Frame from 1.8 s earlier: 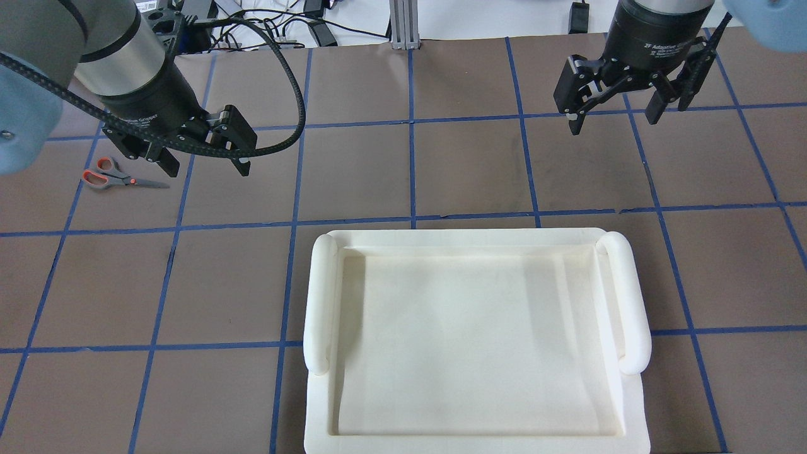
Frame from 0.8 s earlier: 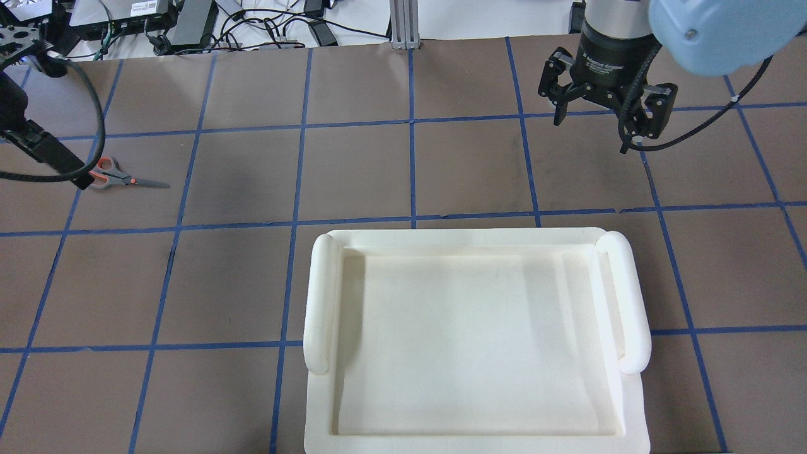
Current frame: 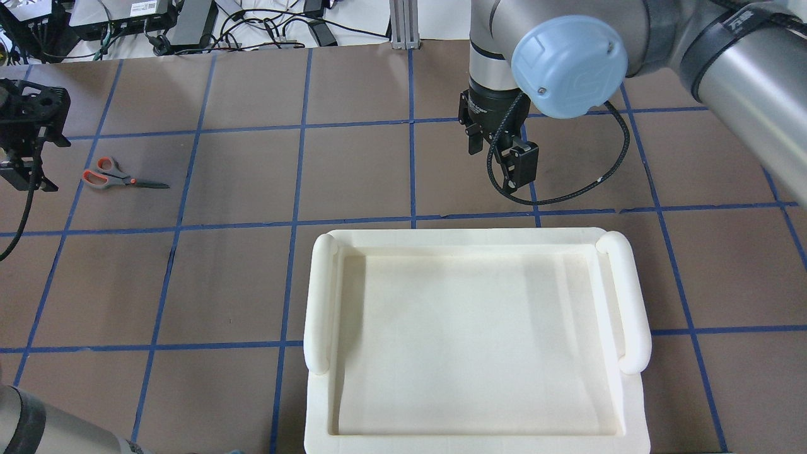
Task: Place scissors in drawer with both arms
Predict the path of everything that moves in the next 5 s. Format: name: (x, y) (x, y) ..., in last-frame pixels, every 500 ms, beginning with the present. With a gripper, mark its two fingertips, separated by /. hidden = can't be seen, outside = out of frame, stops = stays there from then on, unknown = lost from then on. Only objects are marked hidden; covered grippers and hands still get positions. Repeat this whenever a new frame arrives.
robot's left gripper: (67, 149)/(56, 190) (94, 139)/(75, 177) (110, 147)/(87, 182) (113, 158)/(93, 188) (117, 166)/(101, 194) (125, 172)/(112, 194) (125, 174)/(114, 195) (127, 175)/(117, 196) (126, 180)/(120, 192) (123, 179)/(118, 190) (116, 169)/(110, 181)
robot's right gripper: (478, 155)/(509, 192) (447, 167)/(465, 205) (442, 183)/(452, 220) (446, 195)/(453, 231) (446, 201)/(452, 237) (446, 206)/(452, 241) (447, 212)/(453, 247) (449, 218)/(455, 253) (445, 222)/(451, 256) (443, 229)/(448, 263) (442, 229)/(449, 263)

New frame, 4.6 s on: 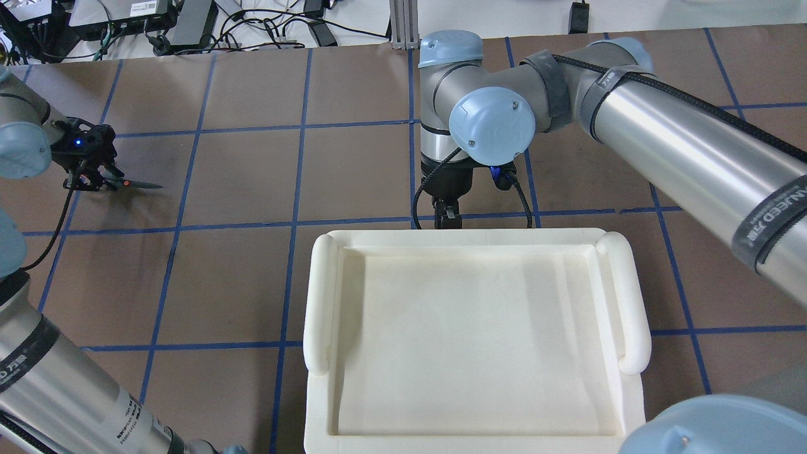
orange-handled scissors: (116, 180) (110, 165) (107, 152) (108, 142) (114, 137) (135, 137) (168, 141) (198, 145) (210, 147) stops
wooden drawer with white handle: hidden hidden hidden (450, 277) (450, 263) (449, 251) (449, 240) (453, 231) (454, 225) stops
robot's left gripper: (123, 178)/(117, 190) (115, 166)/(109, 178) (112, 148)/(105, 161) (111, 137)/(104, 151) (118, 132)/(110, 147) (141, 134)/(133, 149) (174, 138)/(167, 155) (205, 141)/(200, 159) (217, 142)/(212, 161) stops
robot's right gripper: (443, 230)/(449, 263) (442, 229)/(449, 262) (436, 216)/(448, 251) (428, 195)/(444, 231) (428, 184)/(445, 219) (426, 172)/(443, 206) (427, 161)/(444, 195) (431, 152)/(447, 186) (436, 149)/(452, 183) (435, 141)/(452, 174) (438, 139)/(454, 172)

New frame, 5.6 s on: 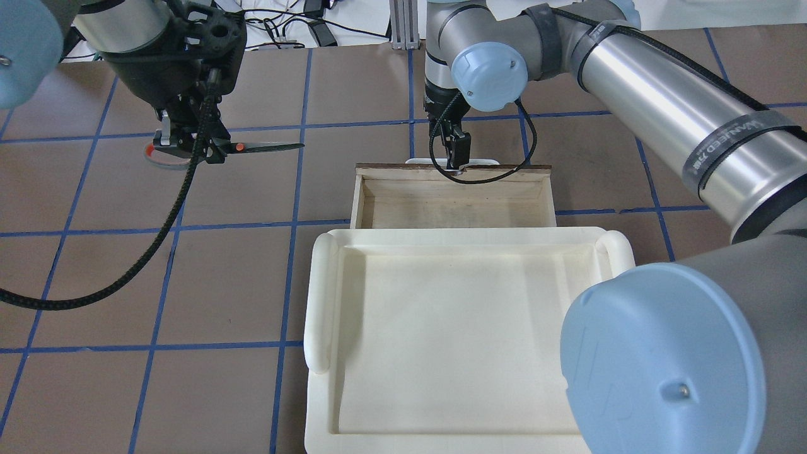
orange-handled scissors: (218, 149) (218, 149) (219, 150) (233, 151) (293, 157) (350, 164) (394, 176) (415, 191) (424, 204) (425, 212) (427, 215)
robot's left gripper: (225, 144)/(220, 162) (225, 144)/(221, 162) (226, 144)/(221, 163) (240, 146)/(235, 164) (295, 152)/(293, 170) (355, 158)/(355, 175) (395, 175)/(396, 191) (415, 191)/(416, 207) (425, 202)/(427, 218) (426, 209)/(428, 225) (429, 211)/(431, 226)
robot's right gripper: (437, 138)/(453, 170) (437, 136)/(453, 169) (439, 121)/(459, 156) (461, 102)/(499, 133) (502, 80)/(561, 97) (535, 88)/(600, 88) (564, 104)/(632, 98) stops

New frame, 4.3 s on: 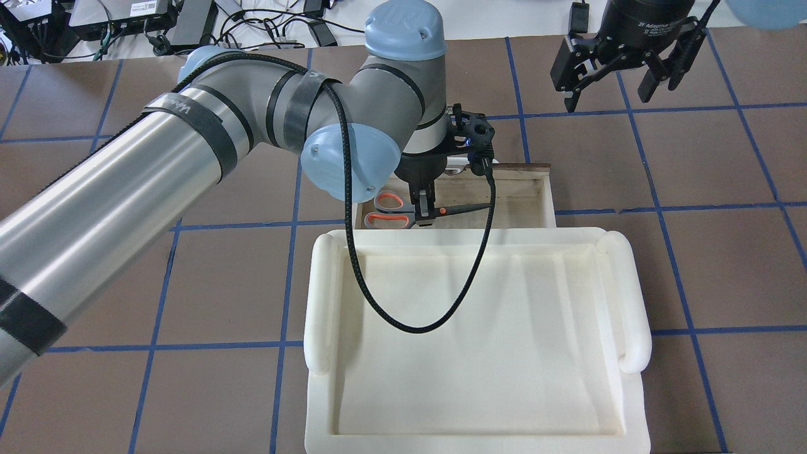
robot's left gripper: (425, 209)/(427, 225) (429, 208)/(431, 223) (427, 218)/(429, 233) (427, 221)/(429, 236) (426, 202)/(431, 243) (417, 173)/(428, 222) (315, 116)/(347, 162) (212, 115)/(273, 137) (174, 136)/(241, 142) (180, 157)/(243, 155) (166, 156)/(235, 153)
robot's right gripper: (571, 107)/(640, 97) (570, 107)/(638, 97) (570, 108)/(637, 97) (560, 107)/(626, 98) (558, 110)/(624, 102) (557, 114)/(623, 106) stops

